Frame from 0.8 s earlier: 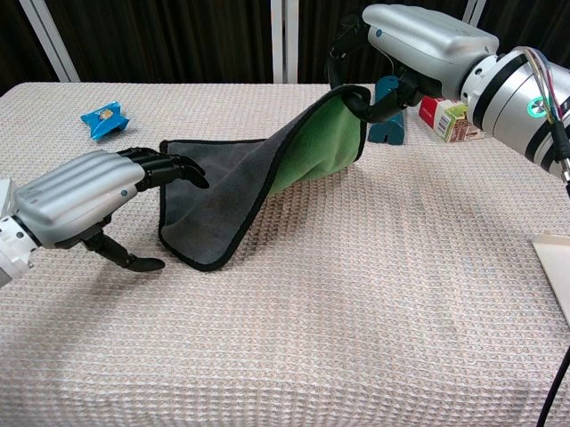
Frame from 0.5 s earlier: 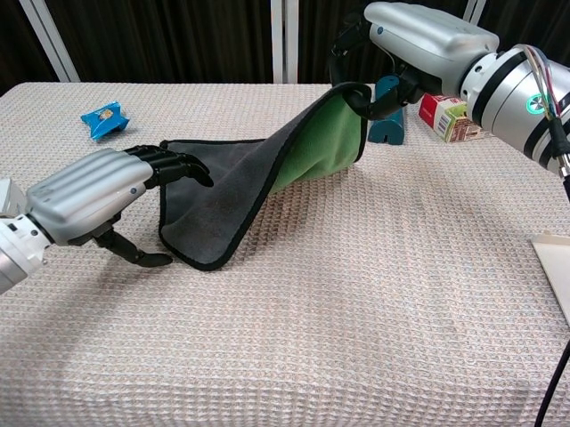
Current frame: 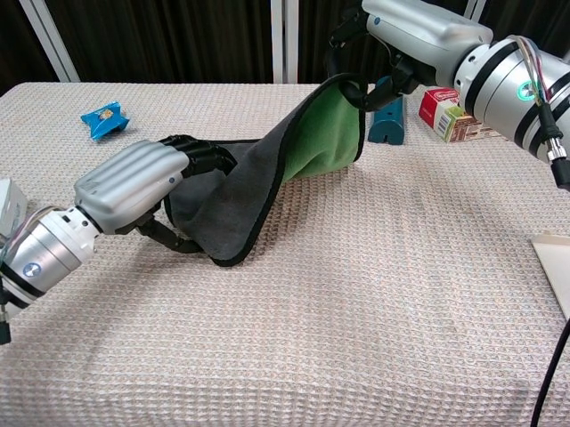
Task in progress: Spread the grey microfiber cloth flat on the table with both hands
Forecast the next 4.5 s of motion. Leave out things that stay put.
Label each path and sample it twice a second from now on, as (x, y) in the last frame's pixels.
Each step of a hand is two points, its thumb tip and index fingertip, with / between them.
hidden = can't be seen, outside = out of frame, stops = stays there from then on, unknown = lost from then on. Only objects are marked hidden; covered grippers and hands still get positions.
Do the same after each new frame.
grey and green microfiber cloth: (265, 169) (265, 162) (265, 157) (263, 143) (251, 90) (247, 73) (252, 166) (246, 195) (245, 212) (245, 212)
left robot hand: (207, 248)/(233, 174) (216, 228)/(226, 171) (217, 213)/(225, 178) (209, 175)/(214, 157) (172, 65)/(175, 50) outside (128, 197)/(129, 184) (123, 264)/(124, 253) (111, 268)/(134, 256) (3, 163)/(32, 108)
right robot hand: (342, 86)/(334, 77) (334, 89)/(325, 79) (330, 86)/(321, 75) (326, 83)/(317, 72) outside outside (361, 140)/(351, 131) (357, 213)/(347, 205) (395, 281)/(320, 214) (466, 137)/(425, 61)

